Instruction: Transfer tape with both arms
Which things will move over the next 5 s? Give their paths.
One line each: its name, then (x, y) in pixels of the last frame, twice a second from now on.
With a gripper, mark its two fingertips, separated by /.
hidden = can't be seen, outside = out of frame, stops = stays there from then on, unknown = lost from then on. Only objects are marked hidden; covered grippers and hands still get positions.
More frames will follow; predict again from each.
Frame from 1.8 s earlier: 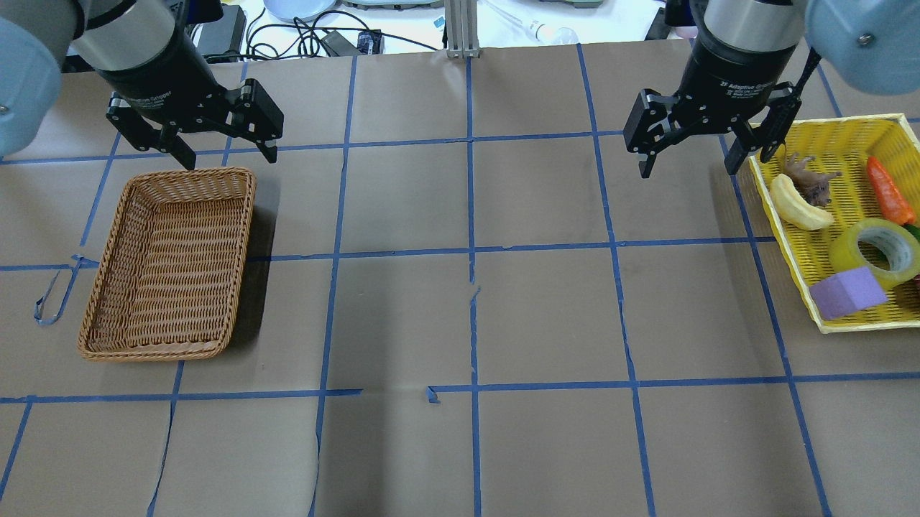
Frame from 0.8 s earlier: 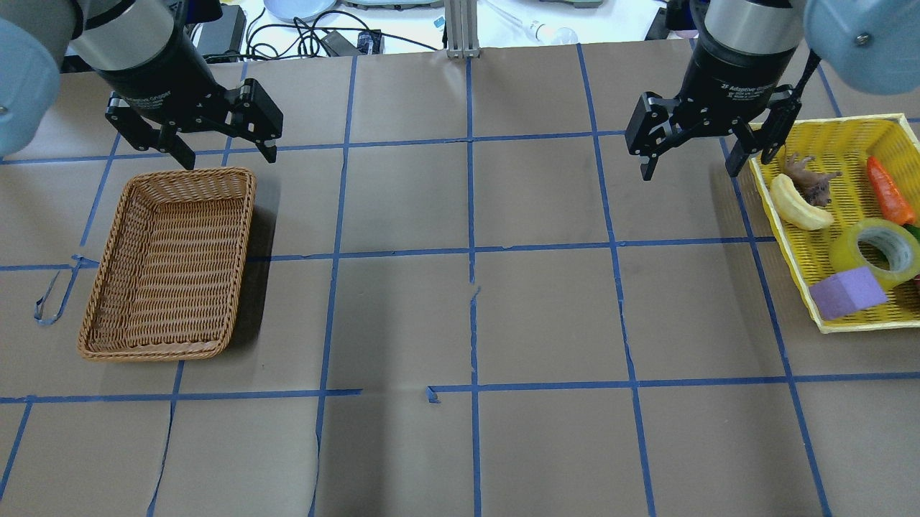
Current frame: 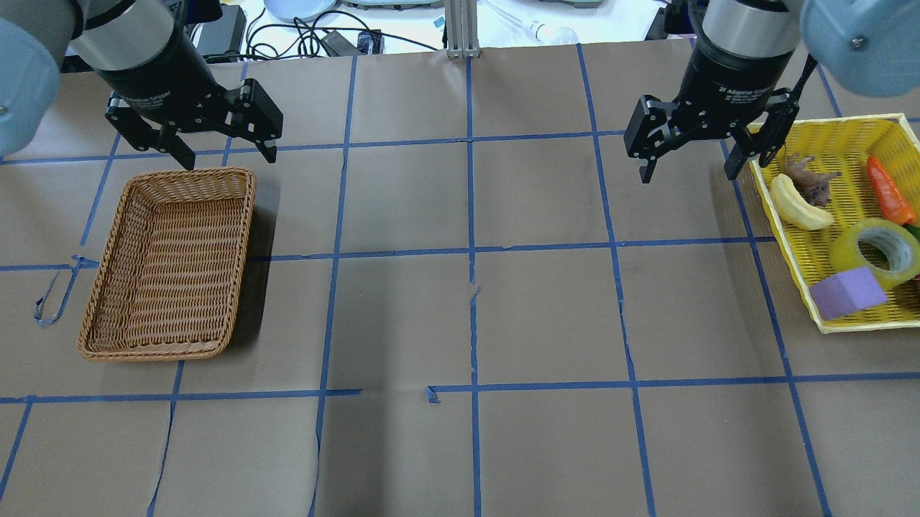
yellow tape roll: (875, 253) (875, 253) (875, 253) (875, 253) (875, 253) (875, 253) (877, 253) (881, 253) (892, 260) (901, 231) (866, 180)
robot's right gripper: (646, 178)/(724, 176) (646, 178)/(724, 176) (677, 169)/(755, 169) (805, 180)/(879, 190) (844, 222)/(916, 227) (842, 252)/(908, 251) (834, 257)/(895, 255) (835, 262)/(879, 261) (853, 260)/(867, 259) (868, 230)/(884, 229) (834, 181)/(849, 178)

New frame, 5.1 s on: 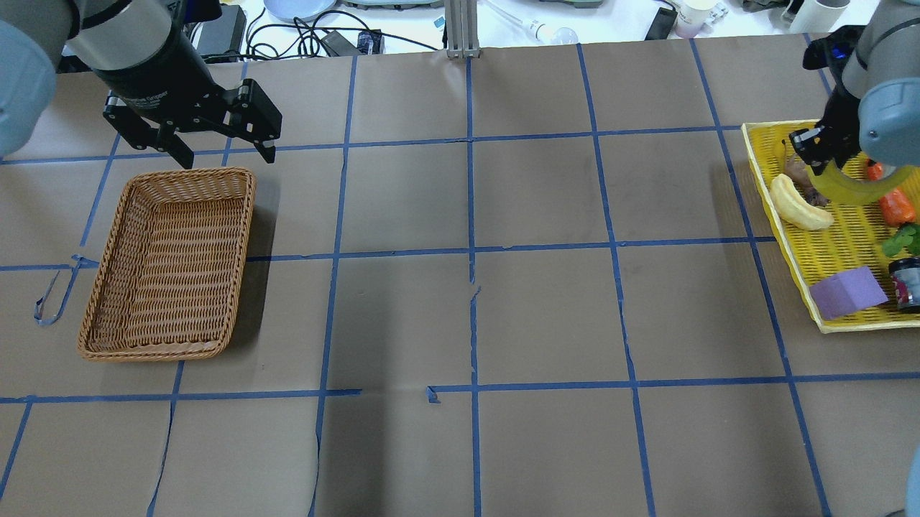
yellow tape roll: (858, 169) (713, 175) (573, 205) (516, 223) (488, 235) (473, 241) (472, 241) (471, 241) (471, 241) (471, 241) (461, 239)
robot's left gripper: (195, 162)/(269, 156) (200, 161)/(274, 153) (204, 161)/(277, 153) (201, 162)/(275, 155) (201, 164)/(275, 157) (205, 172)/(278, 165) (224, 177)/(294, 164) (315, 207)/(373, 194) (396, 244)/(447, 237) (410, 248)/(459, 241) (430, 245)/(444, 243)
robot's right gripper: (818, 171)/(833, 168) (680, 163)/(694, 162) (538, 191)/(551, 194) (454, 211)/(464, 215) (446, 222)/(456, 227) (435, 215)/(461, 227) (451, 179)/(501, 199) (555, 149)/(619, 159) (625, 150)/(693, 143) (655, 146)/(726, 133) (655, 146)/(727, 134)

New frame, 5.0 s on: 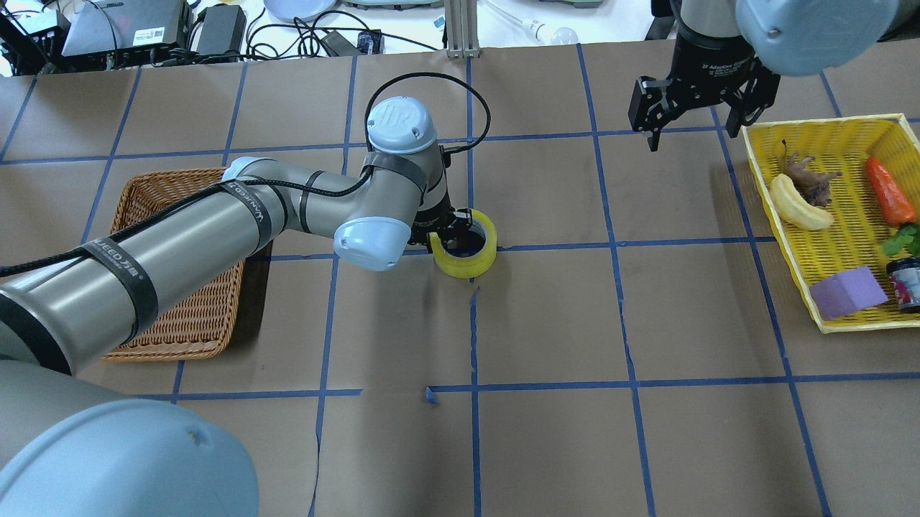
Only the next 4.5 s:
yellow tape roll: (464, 243) (430, 201) (310, 176) (202, 209) (193, 256) stops
robot's left gripper: (430, 246)/(445, 244) (402, 207)/(414, 206) (271, 179)/(284, 178) (164, 204)/(175, 204) (165, 252)/(176, 253) (121, 228)/(159, 230) (123, 165)/(179, 172) (204, 138)/(273, 144) (255, 156)/(329, 152) (259, 156)/(333, 150)
robot's right gripper: (655, 146)/(727, 134) (655, 150)/(727, 139) (654, 147)/(726, 136) (633, 150)/(705, 139) (607, 160)/(679, 149) (609, 171)/(681, 162) (619, 161)/(693, 155) stops

